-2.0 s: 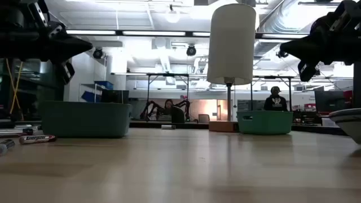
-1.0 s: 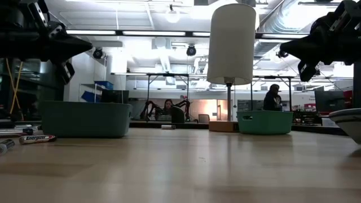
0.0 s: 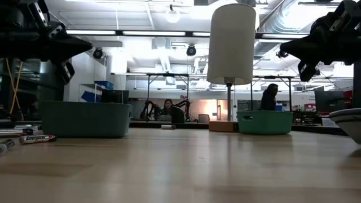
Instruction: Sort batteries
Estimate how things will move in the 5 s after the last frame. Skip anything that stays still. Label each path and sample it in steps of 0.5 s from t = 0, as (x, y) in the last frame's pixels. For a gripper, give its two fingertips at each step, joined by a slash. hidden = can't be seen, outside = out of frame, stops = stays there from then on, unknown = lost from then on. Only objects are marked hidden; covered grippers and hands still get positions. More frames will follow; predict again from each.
black and silver battery: (3, 147) (3, 147) (3, 147) (3, 147) (3, 147) (3, 147) (3, 147) (3, 147) (3, 147) (3, 147) (29, 148)
robot's left gripper: (92, 47)/(92, 47) (92, 47)/(92, 47) (92, 47)/(92, 47) (92, 48)/(92, 48) outside outside outside outside outside outside outside
robot's right gripper: (280, 49)/(280, 49) (280, 49)/(280, 49) (292, 24)/(292, 24) outside outside outside (66, 17)/(83, 39) (24, 72)/(53, 89) outside/(16, 119) (2, 141)/(34, 141) (31, 162)/(58, 158)

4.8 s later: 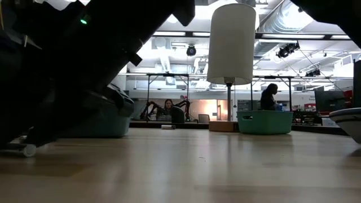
black and silver battery: (16, 149) (48, 147) (204, 82) (256, 105) (309, 129) (341, 143) stops
robot's left gripper: outside outside outside outside (144, 23)/(144, 23) (150, 51)/(150, 51) stops
robot's right gripper: (1, 151)/(35, 149) (58, 170)/(62, 169) (207, 81)/(207, 81) (262, 74)/(262, 74) (284, 85)/(284, 85) (336, 100)/(336, 100) outside outside outside (326, 117)/(327, 117) (334, 138)/(338, 137)

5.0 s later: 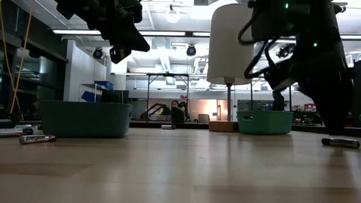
black and silver battery: (341, 143) (338, 144) (285, 95) hidden hidden hidden hidden hidden hidden hidden hidden
dark battery: hidden hidden hidden hidden hidden hidden hidden hidden hidden (332, 128) (265, 89)
robot's left gripper: (149, 49)/(149, 49) (149, 49)/(149, 49) (152, 29)/(152, 29) (150, 22)/(150, 22) (150, 22)/(150, 22) (150, 22)/(150, 22) (147, 28)/(147, 28) (147, 30)/(147, 30) (146, 33)/(146, 33) (150, 21)/(150, 21) (144, 26)/(144, 26)
robot's right gripper: (334, 138)/(338, 137) (335, 157)/(336, 156) (276, 90)/(276, 90) (259, 93)/(262, 93) (265, 93)/(271, 95) outside outside outside outside (302, 115)/(302, 115) (261, 88)/(261, 88)

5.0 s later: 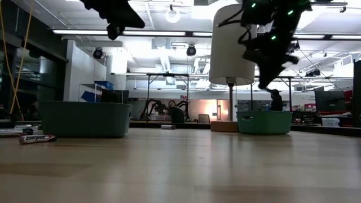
grey-green bin: (86, 120) (86, 120) (86, 120) (86, 120) (86, 120) (86, 120) (94, 120) (116, 120) (153, 121) (161, 121) (161, 121)
robot's left gripper: (144, 26)/(144, 26) (139, 20)/(139, 20) (140, 23)/(140, 23) (141, 24)/(141, 24) (142, 24)/(142, 24) (136, 29)/(136, 29) (108, 87)/(108, 87) (142, 121)/(142, 121) (145, 68)/(145, 68) (63, 74)/(62, 69) (40, 107)/(52, 91)
robot's right gripper: (261, 88)/(261, 88) (254, 95)/(259, 95) (266, 97)/(271, 97) (265, 118)/(265, 118) (258, 120)/(258, 120) (237, 96)/(237, 96) (232, 80)/(232, 80) (231, 79)/(231, 79) (228, 75)/(228, 75) stops

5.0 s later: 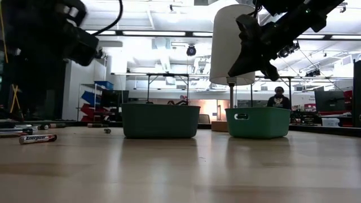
red-tipped Energizer battery: (38, 139) (70, 115) (103, 91) (135, 67) hidden hidden hidden hidden (189, 74) (235, 75) hidden
grey-green bin: (161, 121) (161, 121) (161, 121) (161, 121) (161, 121) (161, 121) (161, 121) (164, 121) (153, 121) stops
robot's left gripper: (40, 107)/(52, 91) (43, 142)/(60, 142) (32, 147)/(33, 147) (140, 68)/(141, 68) (152, 74)/(153, 68) (170, 82)/(172, 78) (183, 119)/(186, 116) (174, 142)/(175, 142) (181, 86)/(181, 86) (238, 74)/(239, 73) (206, 80)/(210, 72)
robot's right gripper: (229, 76)/(229, 76) (229, 76)/(229, 76) (230, 77)/(230, 77) (222, 66)/(222, 66) (220, 63)/(220, 63) (220, 64)/(220, 64) (221, 65)/(221, 65) (221, 65)/(221, 65) (220, 63)/(220, 63) (231, 15)/(231, 15) (232, 17)/(232, 17)

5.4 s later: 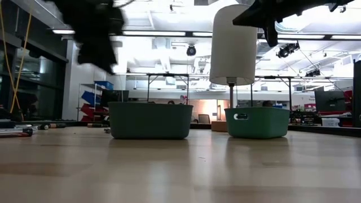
silver battery: (27, 129) (27, 129) (27, 129) (39, 127) (74, 108) (176, 73) (264, 81) (351, 136) hidden hidden hidden
robot's left gripper: (111, 75)/(115, 67) (28, 106)/(40, 106) (23, 125)/(39, 125) (29, 136)/(44, 135) (79, 110)/(82, 110) (191, 58)/(192, 57) (251, 72)/(256, 67) (199, 67)/(205, 58) (144, 75)/(150, 66) (149, 70)/(155, 61) (149, 70)/(155, 60)
robot's right gripper: (232, 24)/(232, 24) (232, 24)/(232, 24) (233, 27)/(233, 27) (234, 29)/(234, 29) (233, 25)/(233, 25) (234, 1)/(234, 1) outside outside (284, 50)/(284, 50) outside outside

